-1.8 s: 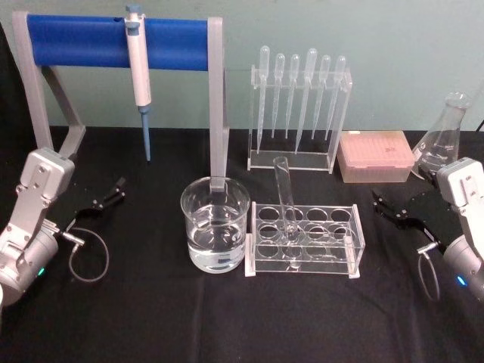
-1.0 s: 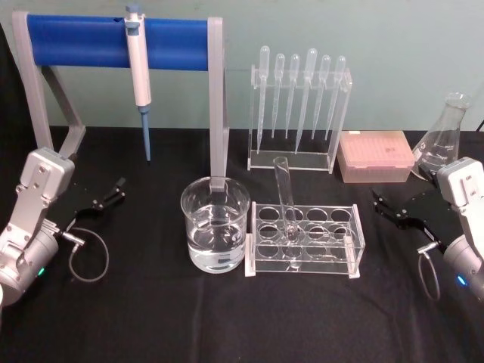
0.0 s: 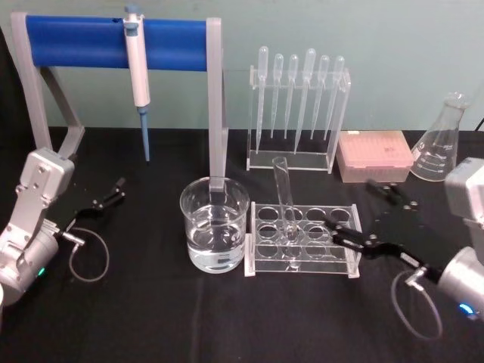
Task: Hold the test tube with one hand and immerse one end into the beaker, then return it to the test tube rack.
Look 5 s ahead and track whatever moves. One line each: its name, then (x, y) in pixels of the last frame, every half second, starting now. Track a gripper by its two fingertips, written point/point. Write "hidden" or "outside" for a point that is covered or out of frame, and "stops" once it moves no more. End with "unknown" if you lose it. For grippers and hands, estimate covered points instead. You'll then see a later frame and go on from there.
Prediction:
glass test tube: (288, 212) (288, 212) (288, 212) (289, 208) (294, 187) (297, 174) stops
robot's right gripper: (323, 224)/(361, 190) (268, 221)/(299, 186) (268, 206)/(291, 182) (280, 193)/(288, 184) (288, 168)/(296, 160) (293, 154)/(302, 147) stops

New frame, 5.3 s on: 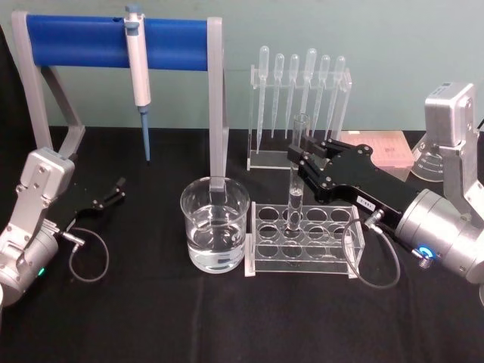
glass test tube: (296, 175) (296, 175) (276, 163) (241, 141) (223, 155) (216, 193) (215, 200) stops
robot's right gripper: (293, 154)/(302, 147) (293, 154)/(302, 147) (294, 149)/(304, 142) (244, 111)/(254, 104) (205, 147)/(214, 139) (207, 186)/(215, 178) stops

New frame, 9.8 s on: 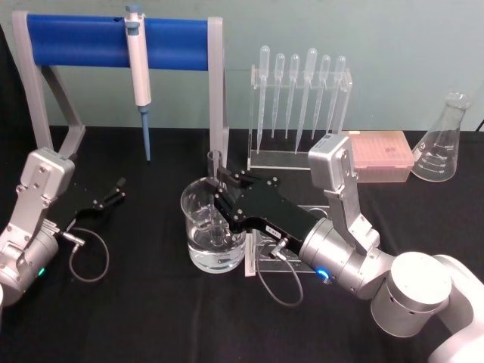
glass test tube: (216, 199) (216, 199) (216, 199) (216, 199) (216, 199) (216, 199) (216, 199) (216, 178) (235, 137) (298, 165) (301, 181)
robot's right gripper: (210, 186)/(218, 178) (210, 186)/(218, 178) (210, 186)/(218, 178) (210, 186)/(218, 178) (210, 186)/(218, 178) (210, 186)/(218, 178) (210, 186)/(218, 178) (206, 170)/(215, 161) (230, 108)/(241, 98) (304, 147)/(315, 139) (297, 167)/(307, 159)

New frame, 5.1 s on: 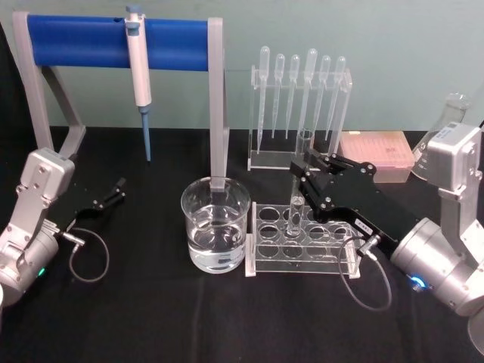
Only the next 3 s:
glass test tube: (299, 184) (293, 188) (290, 200) (288, 206) (287, 211) stops
robot's right gripper: (294, 167)/(304, 159) (286, 171)/(296, 163) (282, 185)/(291, 177) (279, 197)/(288, 189) (277, 220)/(304, 196) (354, 223)/(402, 200) (380, 207)/(427, 191)

